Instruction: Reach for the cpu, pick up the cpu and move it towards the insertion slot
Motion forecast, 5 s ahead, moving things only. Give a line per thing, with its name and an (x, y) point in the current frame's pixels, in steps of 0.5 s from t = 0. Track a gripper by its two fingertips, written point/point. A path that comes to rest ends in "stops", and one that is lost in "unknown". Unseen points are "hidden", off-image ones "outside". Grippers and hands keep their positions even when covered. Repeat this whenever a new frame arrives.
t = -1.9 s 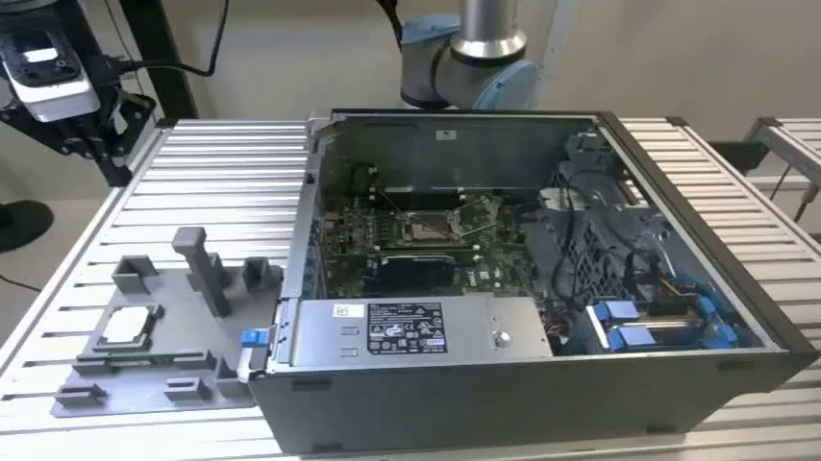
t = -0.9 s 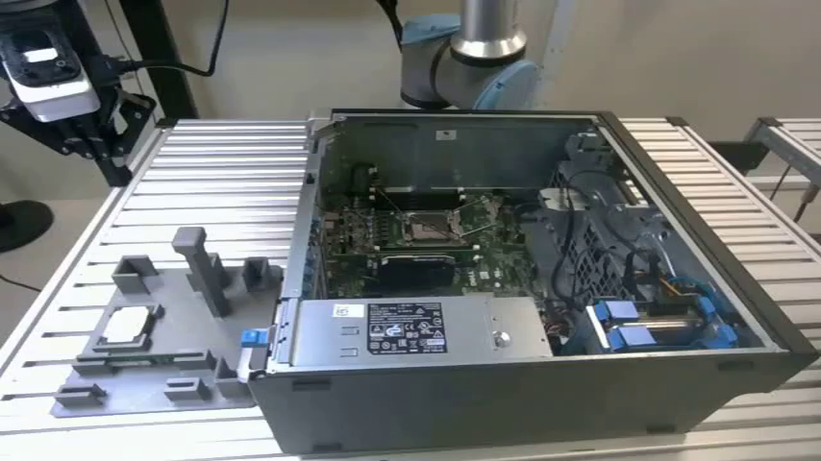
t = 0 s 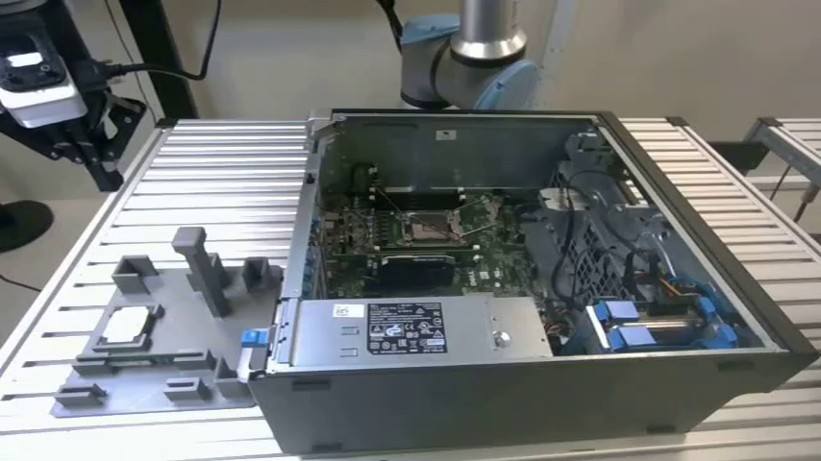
gripper: (124, 184)/(124, 184) (114, 194)/(114, 194) (102, 203)/(102, 203) (92, 210)/(92, 210) (92, 210)/(92, 210) (132, 198)/(37, 202) (132, 198)/(37, 202) (132, 199)/(37, 202) (133, 200)/(38, 204) (135, 204)/(41, 208) (137, 208)/(45, 212)

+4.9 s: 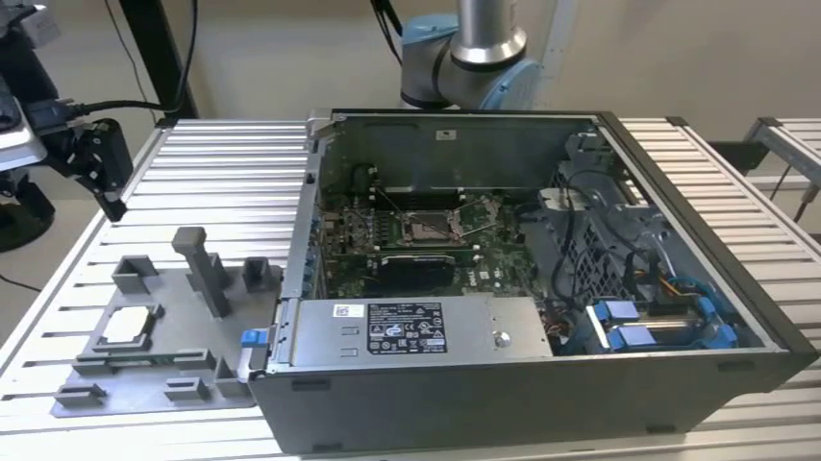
gripper: (137, 208)/(44, 211) (139, 211)/(47, 215) (140, 213)/(48, 216) (140, 213)/(48, 217) (142, 216)/(51, 220) (145, 222)/(55, 226) (147, 229)/(59, 233) (147, 234)/(60, 238) (149, 239)/(62, 243) (151, 243)/(65, 248) (153, 248)/(69, 252)

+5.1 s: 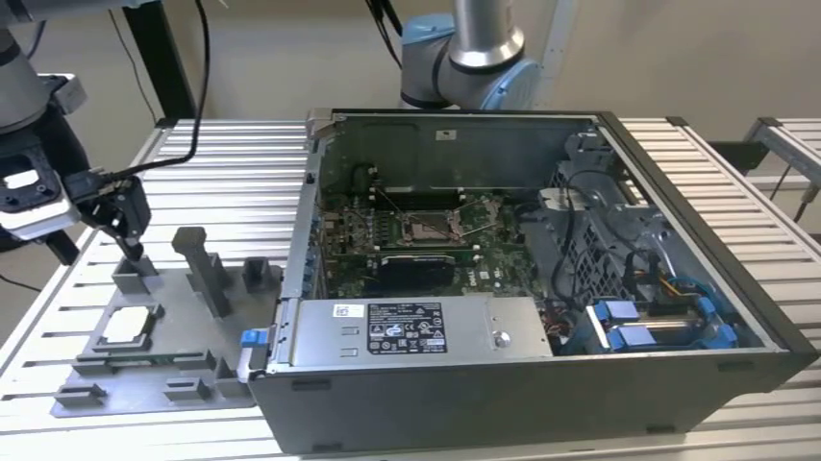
gripper: (154, 249)/(69, 253) (155, 252)/(72, 257) (157, 256)/(74, 261) (159, 261)/(76, 265) (158, 266)/(77, 271) (158, 273)/(77, 278) (159, 280)/(78, 285) (160, 285)/(80, 290) (161, 290)/(81, 295) (161, 294)/(83, 299) (161, 299)/(83, 304)

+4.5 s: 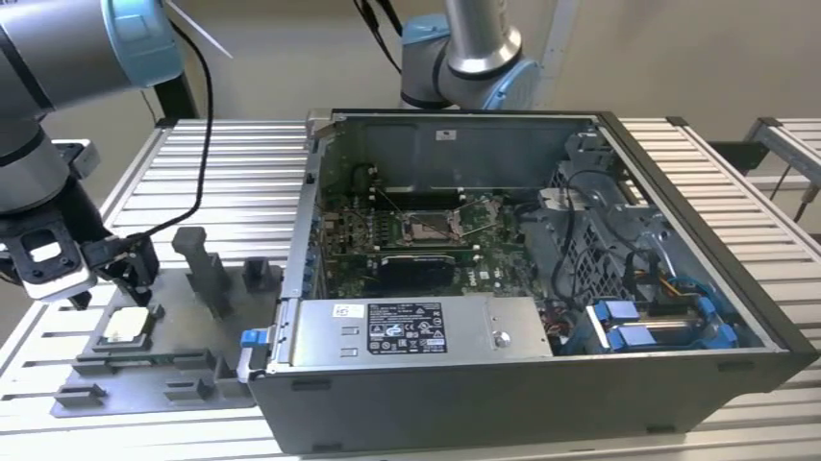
gripper: (161, 294)/(83, 299) (161, 299)/(83, 304) (162, 304)/(85, 309) (164, 308)/(87, 313) (166, 312)/(90, 317) (168, 315)/(93, 320) stops

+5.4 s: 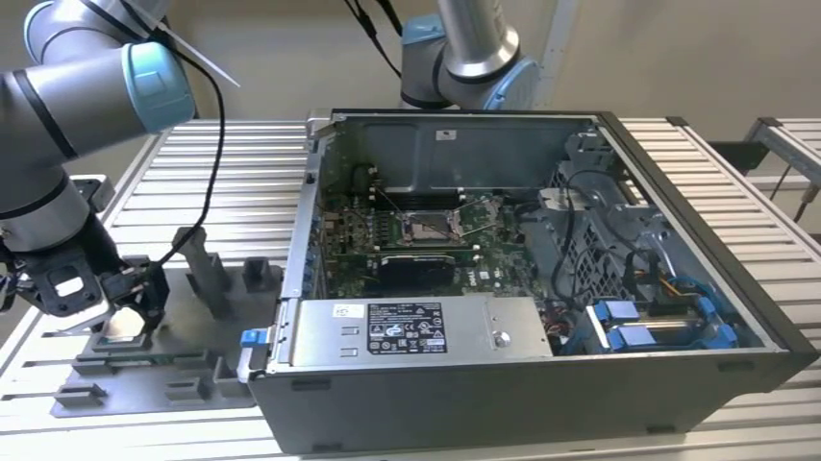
square silver CPU: (126, 325) (126, 324) (125, 323) (123, 321) (119, 315) (115, 310) (112, 305) (108, 300) (105, 296) (101, 293) (97, 288)
gripper: (163, 318)/(108, 322) (139, 325)/(139, 325) (139, 325)/(139, 325) (138, 323)/(138, 323) (134, 318)/(134, 318) (130, 312)/(130, 312) (126, 307)/(126, 307) (123, 302)/(123, 302) (120, 299)/(120, 299) (117, 295)/(117, 295) (114, 290)/(114, 290)

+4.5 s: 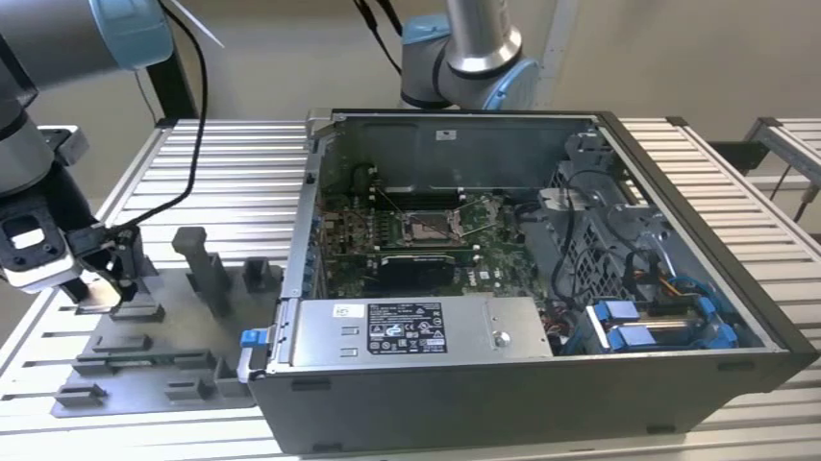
square silver CPU: (101, 293) (97, 288) (93, 283) (89, 279) (87, 275) (84, 272) (81, 268) (76, 263) (71, 257) (64, 250) (57, 242)
gripper: (117, 295)/(117, 295) (114, 290)/(114, 290) (110, 285)/(110, 285) (108, 282)/(108, 282) (105, 279)/(105, 279) (103, 275)/(103, 275) (100, 271)/(100, 271) (96, 266)/(96, 266) (90, 258)/(90, 258) (85, 251)/(85, 251) (79, 243)/(79, 243)

